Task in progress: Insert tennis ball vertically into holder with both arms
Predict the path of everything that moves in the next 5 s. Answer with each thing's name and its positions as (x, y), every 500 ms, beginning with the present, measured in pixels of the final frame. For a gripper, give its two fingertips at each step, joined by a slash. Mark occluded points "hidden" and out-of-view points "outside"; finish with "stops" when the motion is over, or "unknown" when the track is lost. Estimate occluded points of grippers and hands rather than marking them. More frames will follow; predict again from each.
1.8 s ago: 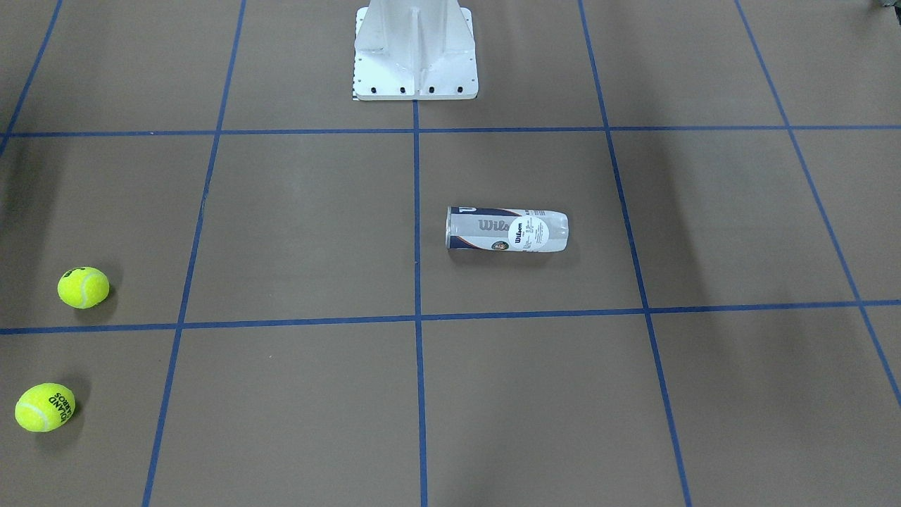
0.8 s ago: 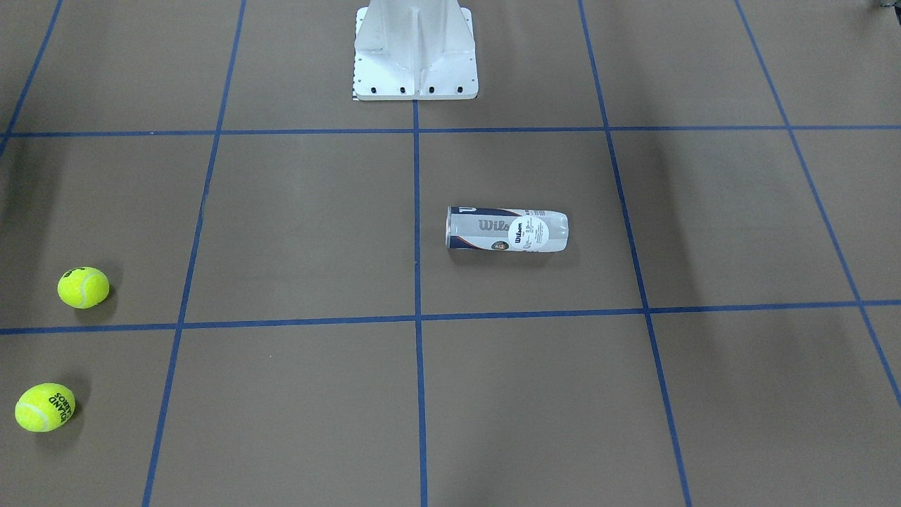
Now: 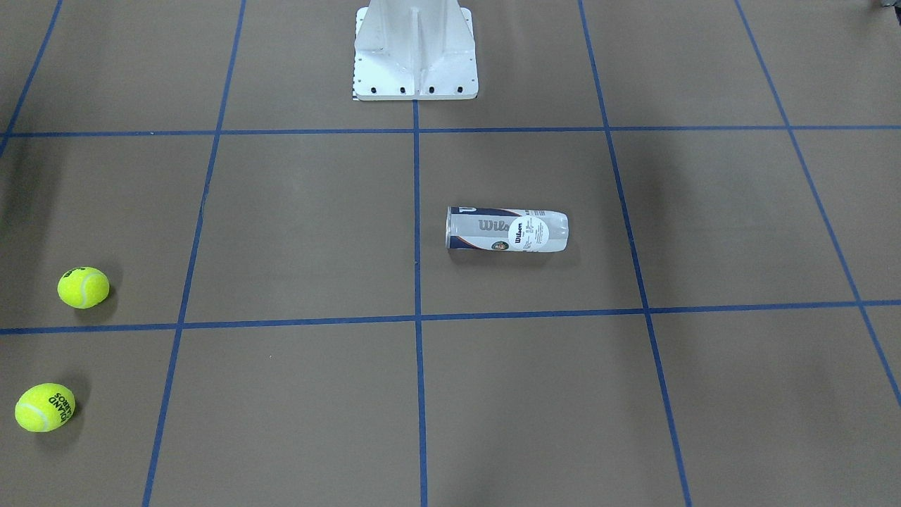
robot's left gripper: outside outside outside/(854, 261) (807, 314)/(748, 268) (662, 303)/(620, 248) (527, 258)/(506, 204) (467, 238)/(458, 192) (464, 239)/(460, 196) (460, 237)/(457, 195) (460, 242)/(457, 200) (459, 245)/(456, 204)

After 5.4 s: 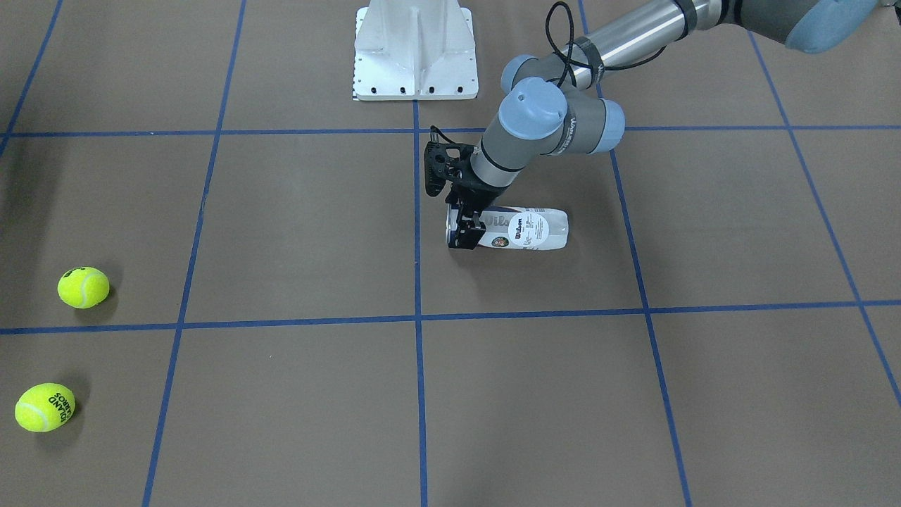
Wilson tennis ball can: (507, 228) (507, 230) (507, 232) (492, 219) (463, 206) (434, 215) (405, 223) (397, 241) (414, 266) (404, 269) (395, 273)
robot's left gripper: (452, 246)/(448, 205) (451, 254)/(447, 214) (452, 254)/(448, 219) (439, 240)/(435, 207) (402, 211)/(389, 177) (377, 200)/(349, 159) (370, 215)/(330, 170) (414, 262)/(369, 225) (420, 284)/(379, 250) (410, 277)/(371, 243) (412, 272)/(370, 235)

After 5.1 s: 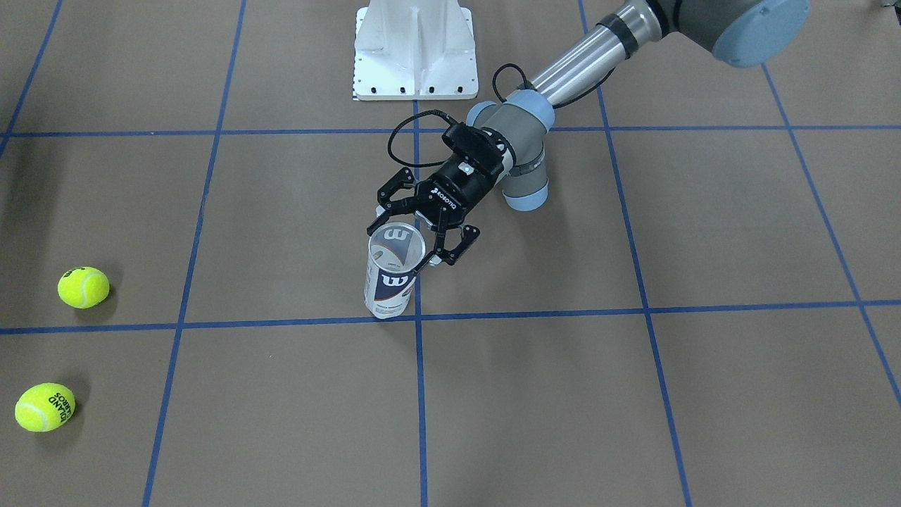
robot's left gripper: (412, 272)/(370, 234) (416, 270)/(373, 233) (409, 262)/(366, 224) (399, 254)/(356, 213) (373, 238)/(331, 187) (429, 259)/(397, 205) (434, 273)/(407, 223) (422, 267)/(398, 220) (408, 269)/(385, 222) (394, 276)/(370, 230) (384, 285)/(358, 239)

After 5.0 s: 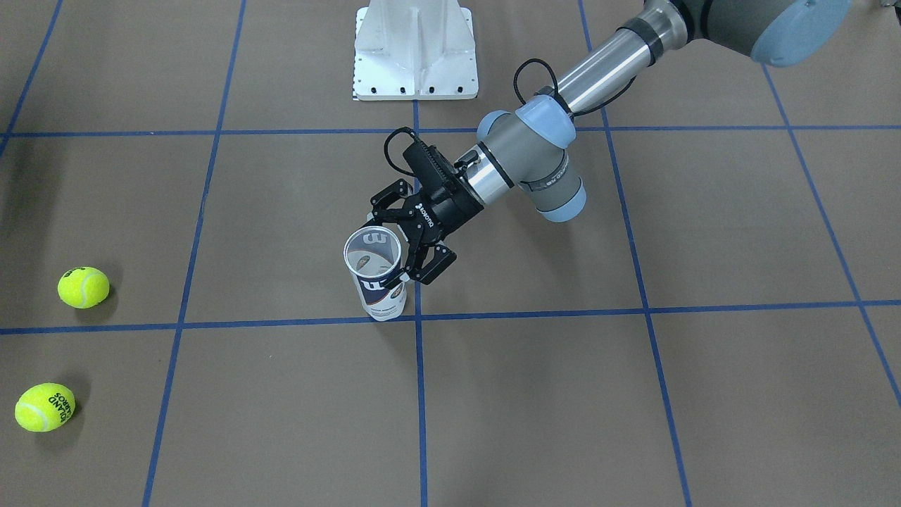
Wilson tennis ball can: (377, 275) (374, 272) (370, 270) (366, 261) (369, 258) (372, 255) (376, 252) (375, 250) (374, 249) (374, 249) (394, 252)
yellow tennis ball with small logo: (83, 287) (83, 287) (83, 287) (83, 287) (83, 287) (83, 287) (83, 287) (83, 287) (93, 280) (106, 271) (177, 245)
robot's left gripper: (384, 285)/(358, 239) (376, 284)/(352, 240) (368, 281)/(346, 242) (364, 270)/(343, 231) (371, 261)/(351, 221) (374, 260)/(354, 221) (375, 260)/(355, 221) (374, 258)/(354, 218) (373, 257)/(353, 217) (374, 257)/(353, 217) (399, 266)/(377, 227)
robot's right gripper: outside outside outside outside outside (85, 265)/(31, 262) (102, 277)/(48, 276) (100, 286)/(45, 284) (105, 297)/(58, 297) (121, 283)/(83, 284) (187, 257)/(147, 253)

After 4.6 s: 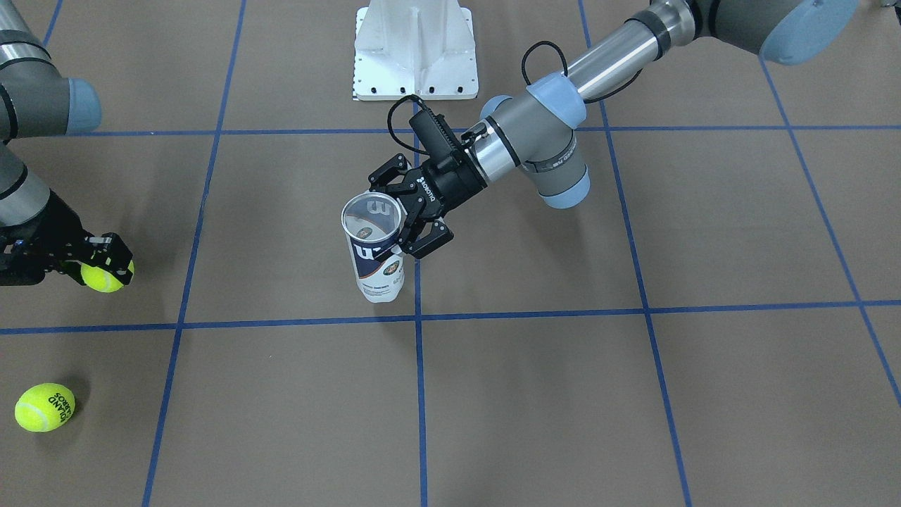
Wilson tennis ball can: (374, 249) (397, 253) (419, 256) (427, 255) (423, 251) stops
yellow tennis ball with small logo: (107, 270) (185, 242) (264, 214) (316, 198) (343, 194) (372, 207) (401, 231) (420, 249) (420, 256) (421, 262) (421, 265)
robot's left gripper: (374, 257)/(354, 217) (403, 267)/(382, 229) (427, 270)/(406, 232) (427, 266)/(406, 226) stops
robot's right gripper: (126, 281)/(88, 281) (196, 253)/(155, 249) (290, 225)/(250, 217) (337, 212)/(297, 202) (360, 205)/(318, 196) (410, 221)/(365, 211) (432, 222)/(384, 213) (441, 220)/(377, 207) (435, 218)/(371, 206) (315, 260)/(248, 253) (138, 366)/(65, 369)

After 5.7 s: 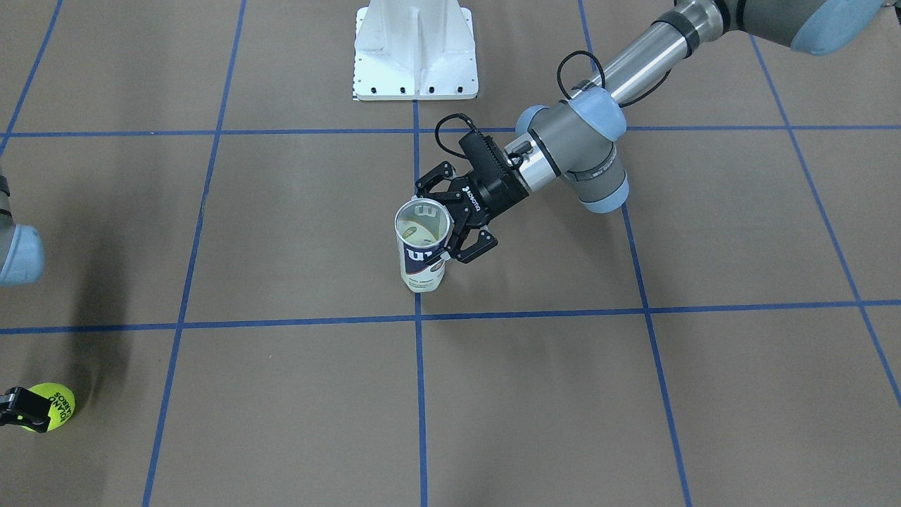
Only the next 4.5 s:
yellow Roland Garros tennis ball: (45, 407) (45, 407) (45, 407) (45, 407) (70, 396) (96, 384) (205, 325) (337, 250) (398, 209) (412, 197)
robot's right gripper: (41, 428)/outside (48, 427)/outside (62, 417)/outside (71, 408)/(8, 416) (72, 409)/(26, 415) (110, 396)/(65, 399) (219, 338)/(177, 333) (367, 260)/(324, 249) (436, 213)/(393, 201) (439, 212)/(393, 199)

